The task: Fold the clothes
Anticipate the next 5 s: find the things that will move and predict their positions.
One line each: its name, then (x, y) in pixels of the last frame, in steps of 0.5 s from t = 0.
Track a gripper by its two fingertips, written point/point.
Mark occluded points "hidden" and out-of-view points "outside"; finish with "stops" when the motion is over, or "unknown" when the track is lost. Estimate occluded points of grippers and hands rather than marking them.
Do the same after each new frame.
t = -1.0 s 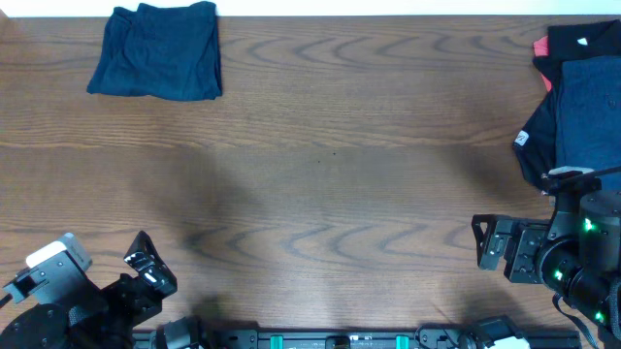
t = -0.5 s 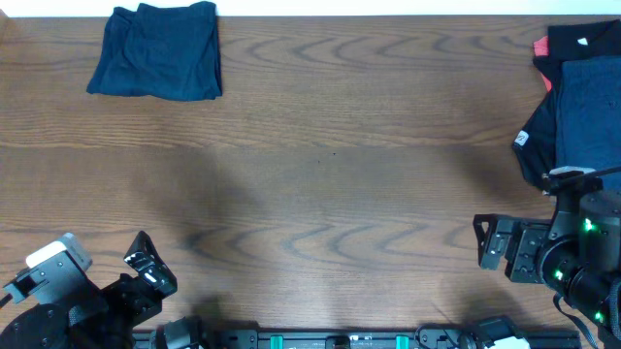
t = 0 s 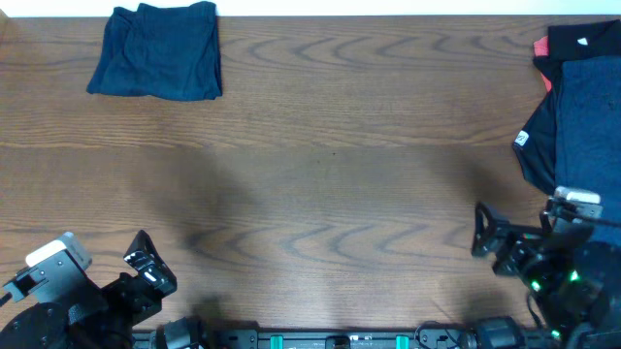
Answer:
robot's left gripper: (82, 267)/(142, 231) (81, 267)/(142, 231) (81, 267)/(142, 231) (81, 267)/(142, 231) (81, 267)/(142, 231) (81, 267)/(142, 231) (111, 241)/(169, 217) (160, 203)/(203, 189) (173, 196)/(211, 187) (171, 203)/(209, 190) (168, 203)/(206, 189)
robot's right gripper: (478, 199)/(537, 206) (442, 192)/(493, 187) (454, 192)/(505, 192) stops

